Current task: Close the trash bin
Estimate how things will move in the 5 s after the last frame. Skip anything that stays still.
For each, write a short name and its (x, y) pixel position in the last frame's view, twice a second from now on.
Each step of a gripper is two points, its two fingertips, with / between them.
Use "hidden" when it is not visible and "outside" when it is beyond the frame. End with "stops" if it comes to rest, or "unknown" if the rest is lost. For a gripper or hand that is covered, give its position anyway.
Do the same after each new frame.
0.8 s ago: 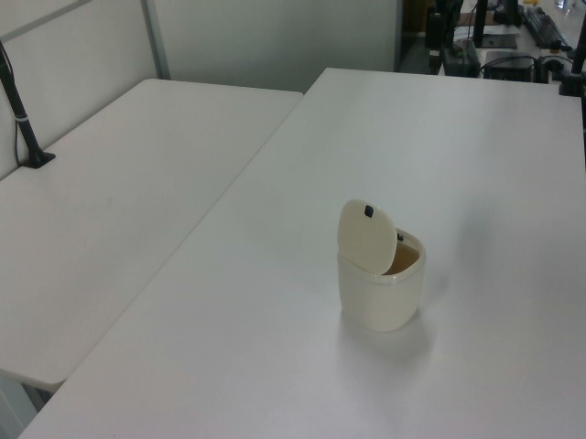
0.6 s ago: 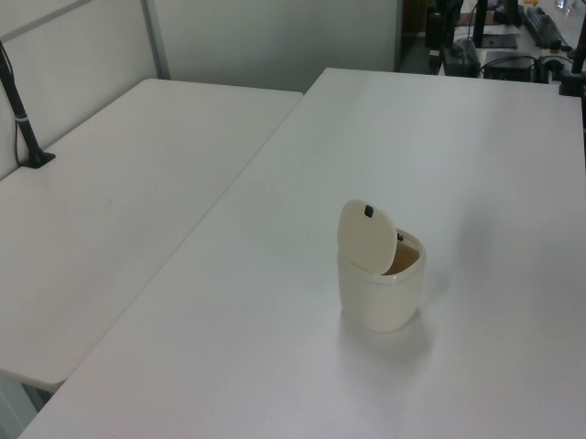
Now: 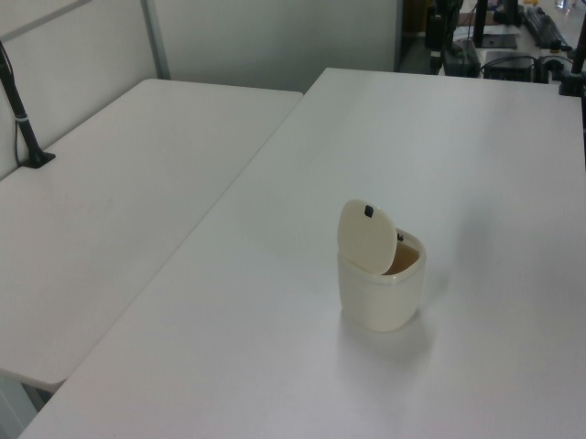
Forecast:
cream trash bin lid: (367, 237) (367, 237) (367, 237) (367, 237) (367, 237) (367, 237) (367, 237) (367, 237) (374, 239) (380, 246) (381, 250)
gripper: (447, 50)/(437, 68) (443, 62)/(440, 67) (440, 67)/(440, 67) (428, 82)/(428, 82) (405, 107)/(405, 107) (371, 161)/(371, 162) (357, 201)/(358, 202) (355, 214)/(355, 215) (381, 209)/(381, 210) (391, 230)/(392, 231) (391, 238)/(391, 238)

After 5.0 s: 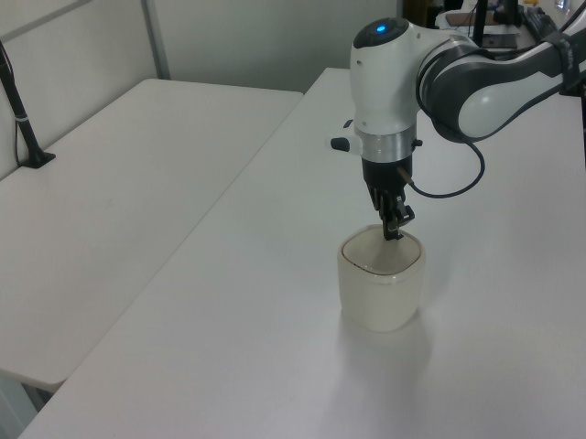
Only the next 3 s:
gripper: (391, 238)/(391, 238) (382, 195)/(382, 195) (418, 93)/(417, 94) (435, 69)/(434, 71) (440, 63)/(433, 73) (443, 53)/(430, 73) (443, 53)/(430, 73)

